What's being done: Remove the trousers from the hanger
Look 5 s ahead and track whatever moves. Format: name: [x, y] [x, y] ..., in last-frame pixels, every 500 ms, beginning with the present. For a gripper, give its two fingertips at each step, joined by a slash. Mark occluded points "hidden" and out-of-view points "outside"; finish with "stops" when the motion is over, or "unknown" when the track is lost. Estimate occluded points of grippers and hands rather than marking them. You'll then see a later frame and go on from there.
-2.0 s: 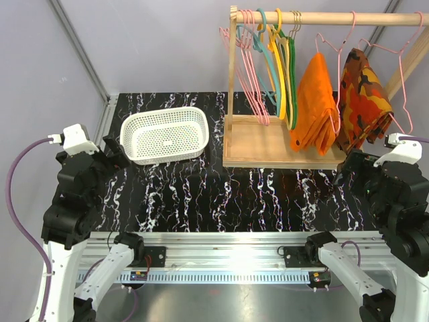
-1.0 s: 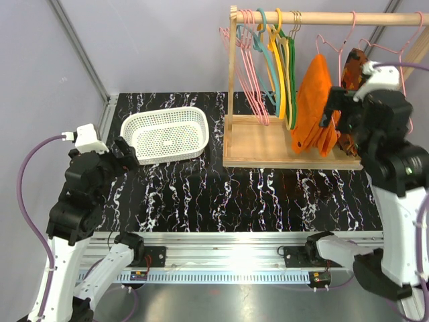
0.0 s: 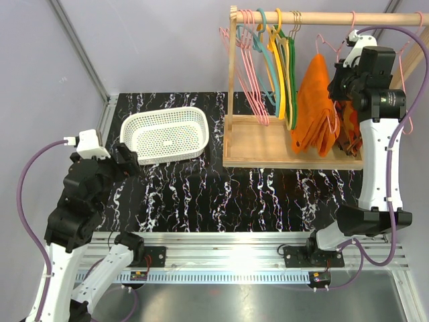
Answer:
orange trousers: [316, 109] [316, 115] [325, 115] [316, 139] [282, 143] [239, 129] [253, 97] [215, 135] [205, 138] [193, 136] [209, 127]
pink wire hanger: [332, 74] [334, 68] [345, 71] [351, 117] [328, 130] [280, 73] [237, 43] [188, 74] [183, 75] [181, 74] [197, 65]
robot's left gripper: [107, 158]/[135, 152] [106, 157]/[135, 151] [109, 141]/[138, 136] [129, 128]/[155, 127] [134, 129]/[159, 142] [127, 122]/[153, 138] [113, 106]/[142, 116] [117, 115]/[147, 121] [135, 130]/[162, 142] [162, 133]/[184, 150] [185, 136]/[204, 144]
robot's right gripper: [330, 88]/[330, 88] [338, 76]/[338, 76] [346, 76]/[346, 76] [355, 133]/[355, 133] [330, 146]/[330, 146] [308, 84]/[308, 84] [252, 59]/[252, 59] [179, 104]/[179, 104] [175, 93]/[175, 93] [181, 84]/[181, 84] [190, 77]/[190, 77]

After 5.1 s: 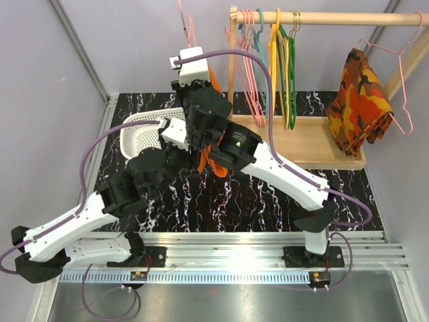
orange trousers: [210, 125] [204, 130] [199, 136] [192, 141] [167, 141] [134, 127] [119, 128] [105, 130] [106, 121] [133, 122] [150, 131]
pink wire hanger: [199, 64] [194, 67] [191, 79] [186, 92] [180, 117] [182, 138] [197, 121] [213, 100] [260, 89] [277, 109] [299, 115]
robot's left gripper: [186, 135]/[203, 141] [182, 135]/[207, 145] [196, 136]/[200, 138] [177, 135]/[178, 135] [149, 123]/[151, 123] [108, 103]/[110, 102] [95, 97]/[97, 96] [89, 102]/[91, 101] [100, 94]/[101, 94] [144, 102]/[145, 103] [169, 115]/[170, 116]
robot's right gripper: [194, 74]/[194, 74] [195, 79]/[195, 79] [192, 84]/[192, 84] [191, 99]/[191, 99] [193, 125]/[193, 125] [199, 145]/[199, 145] [207, 127]/[207, 127] [231, 105]/[231, 105] [284, 105]/[284, 105] [297, 123]/[297, 123] [320, 129]/[320, 129]

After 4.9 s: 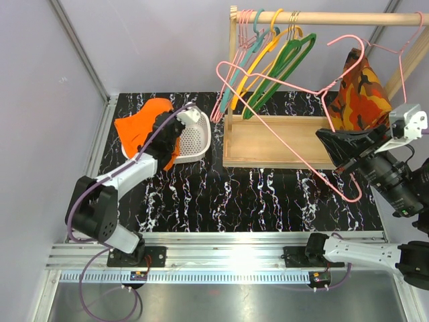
orange trousers: [149, 131] [158, 130] [169, 133] stops
pink wire hanger: [298, 115] [310, 114] [318, 110] [318, 107] [319, 106] [315, 110] [348, 108] [344, 92] [326, 82] [323, 66] [331, 71]
robot's left gripper: [166, 114]/[167, 115] [185, 124]/[186, 125] [193, 126]/[199, 137] [169, 109]/[186, 114] [170, 136]/[185, 134] [167, 134]/[185, 133] [150, 112]/[173, 108] [135, 133]/[161, 129] [114, 139]/[143, 136] [108, 149]/[136, 144] [93, 151]/[120, 141]
robot's right gripper: [317, 129]/[317, 129] [327, 129]/[327, 129] [333, 126]/[333, 126] [332, 123]/[332, 123] [333, 121]/[333, 121] [327, 123]/[327, 123] [359, 121]/[359, 121] [342, 116]/[342, 116] [329, 86]/[329, 86] [327, 75]/[327, 75] [313, 93]/[342, 92]

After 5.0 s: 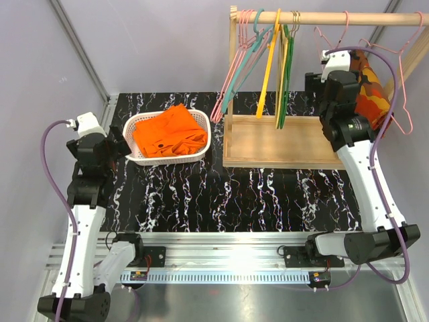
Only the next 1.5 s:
robot's left gripper: [92, 151]/[119, 140] [92, 150]/[120, 140] [89, 170]/[119, 161] [89, 173]/[119, 164]
robot's right gripper: [314, 92]/[342, 90] [316, 130]/[346, 132] [327, 162]/[358, 165] [323, 167]/[354, 169]

